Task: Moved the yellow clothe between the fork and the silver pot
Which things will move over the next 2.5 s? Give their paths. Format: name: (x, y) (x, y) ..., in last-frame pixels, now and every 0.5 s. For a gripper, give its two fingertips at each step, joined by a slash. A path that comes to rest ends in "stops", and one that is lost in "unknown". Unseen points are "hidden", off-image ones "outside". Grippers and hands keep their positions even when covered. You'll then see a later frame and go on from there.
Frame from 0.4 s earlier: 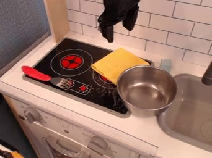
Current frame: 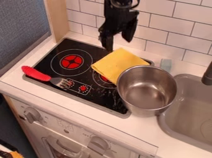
yellow cloth: (120, 66) (120, 66) (120, 66) (113, 73) (106, 81) (100, 86)
black robot gripper: (110, 51)/(129, 42) (112, 63)/(130, 55) (112, 73)/(129, 65) (104, 82)/(121, 71) (97, 90)/(113, 78) (91, 97)/(107, 84)

